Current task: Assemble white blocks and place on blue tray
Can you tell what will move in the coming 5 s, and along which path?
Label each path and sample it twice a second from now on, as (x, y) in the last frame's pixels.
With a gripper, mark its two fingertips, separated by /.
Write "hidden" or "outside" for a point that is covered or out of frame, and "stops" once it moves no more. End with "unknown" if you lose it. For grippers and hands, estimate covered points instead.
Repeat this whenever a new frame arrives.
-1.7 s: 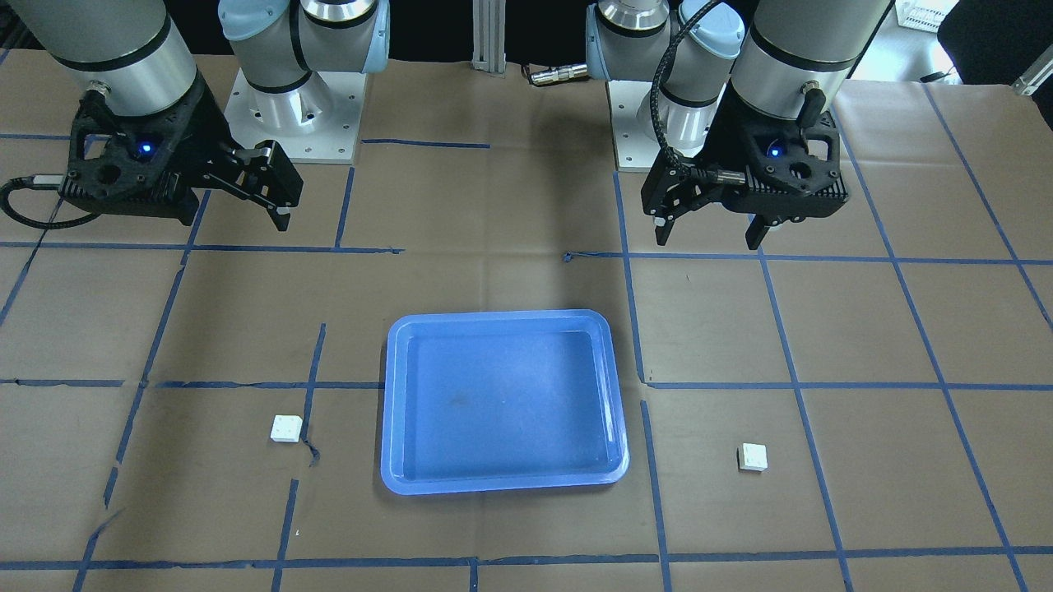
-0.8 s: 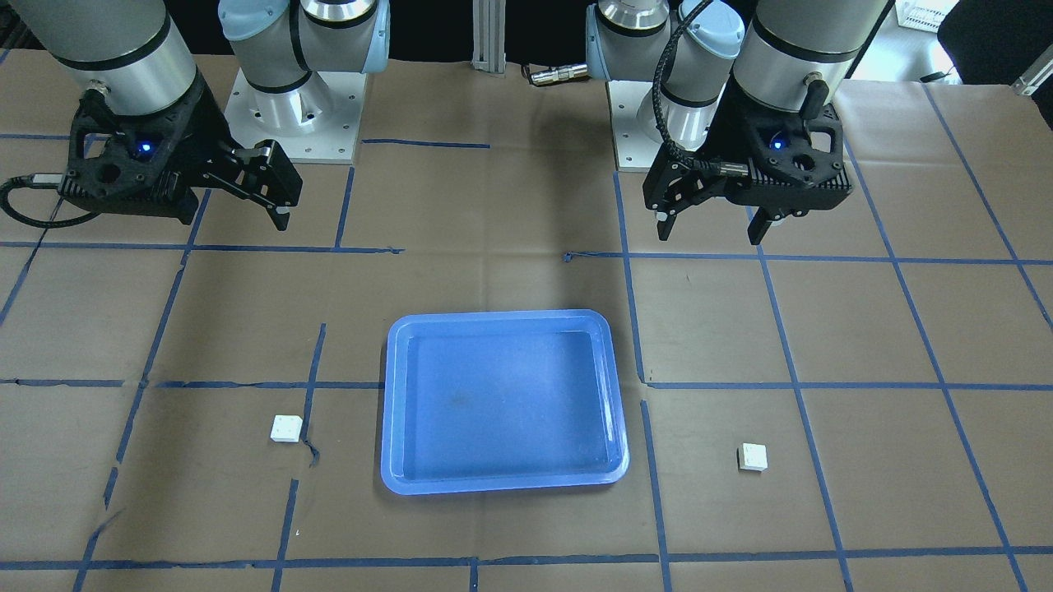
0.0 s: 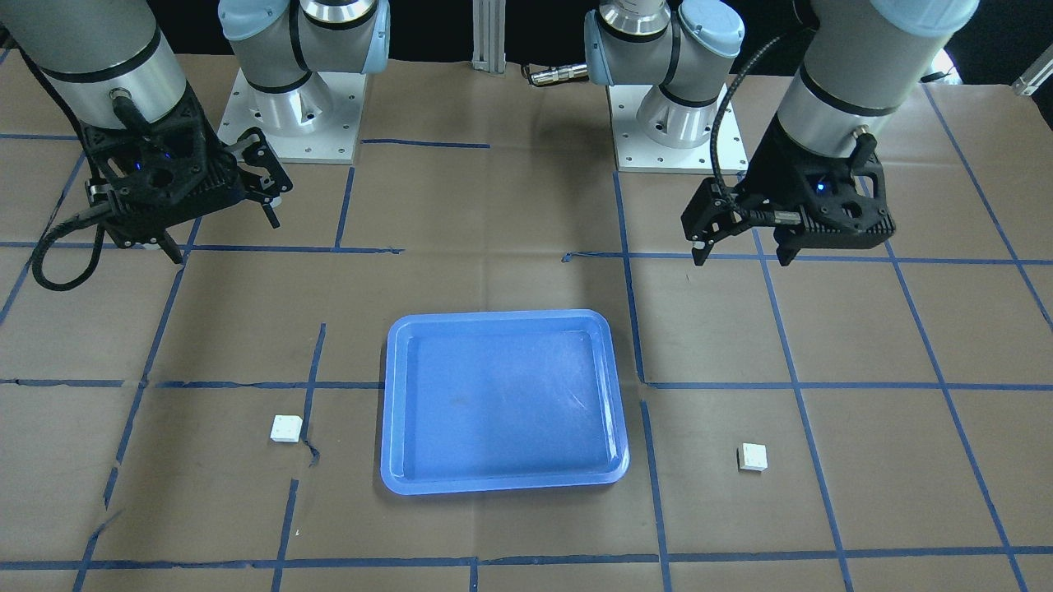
white block: (286, 429) (286, 429) (286, 429) (286, 429) (286, 429) (286, 429) (286, 429) (286, 429) (286, 428) (276, 429) (265, 432)
white block: (752, 457) (752, 457) (752, 457) (752, 457) (752, 457) (732, 452) (639, 429) (561, 409) (521, 393) stops
robot's left gripper: (773, 260)/(695, 259) (798, 358)/(729, 360) (792, 437)/(731, 437) (779, 458)/(722, 454) (762, 461)/(735, 457) (751, 464)/(728, 453) (642, 443)/(623, 426) (556, 418)/(546, 397) (519, 399)/(515, 378) (511, 407)/(508, 386) (514, 415)/(506, 373)
robot's right gripper: (274, 224)/(186, 253) (252, 248)/(182, 306) (207, 286)/(162, 361) (212, 347)/(188, 425) (240, 400)/(229, 472) (266, 407)/(262, 472) (275, 395)/(270, 457) (287, 393)/(282, 449) (288, 404)/(284, 445) (285, 420)/(282, 443) (268, 423)/(263, 448)

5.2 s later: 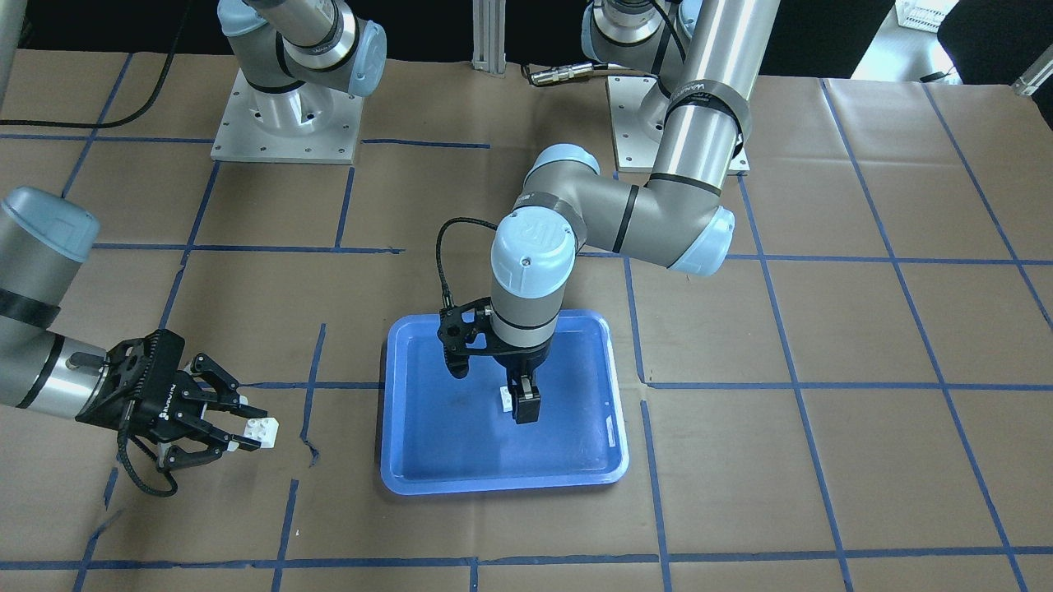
white block: (260, 433) (322, 425) (378, 416) (422, 407) (466, 398) (484, 395) stops
robot's left gripper: (518, 411)/(508, 356) (552, 350)/(534, 290) (639, 267)/(597, 212) (711, 232)/(638, 206) (729, 208)/(650, 209) (736, 211)/(658, 213) stops
robot's right gripper: (266, 419)/(261, 445) (308, 407)/(303, 432) (401, 401)/(398, 425) (466, 389)/(465, 412) (480, 386)/(480, 407) (489, 384)/(490, 405) stops

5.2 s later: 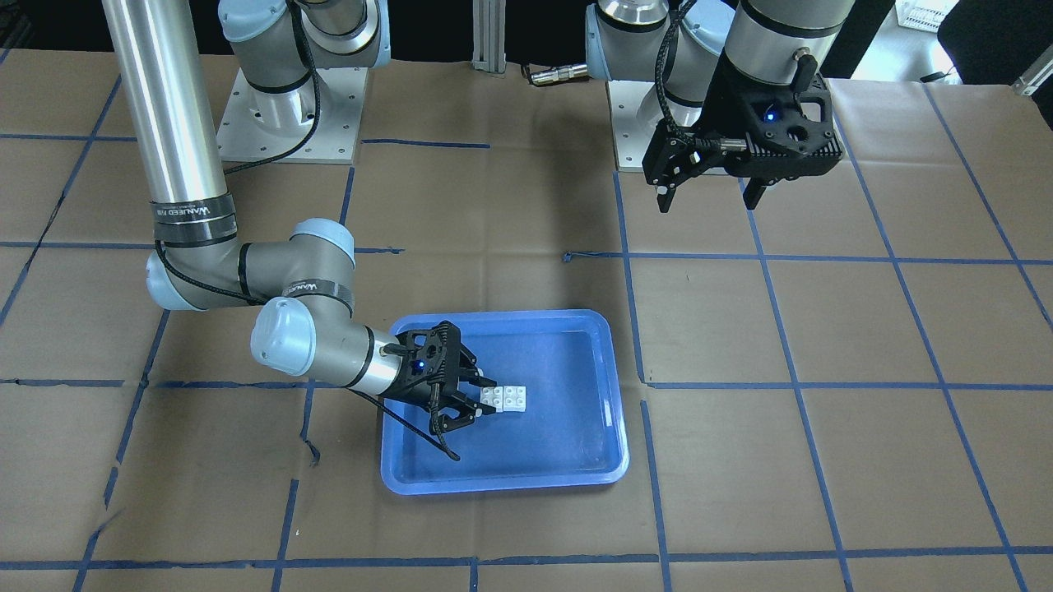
robot's right gripper: (494, 389)/(493, 410) (494, 388)/(493, 410) (493, 387)/(492, 409) (493, 379)/(491, 417) (489, 373)/(483, 429) (473, 378)/(462, 438) (429, 370)/(407, 433) (387, 344)/(339, 401) (340, 304)/(265, 335) (287, 245)/(201, 252) (283, 201)/(196, 198)

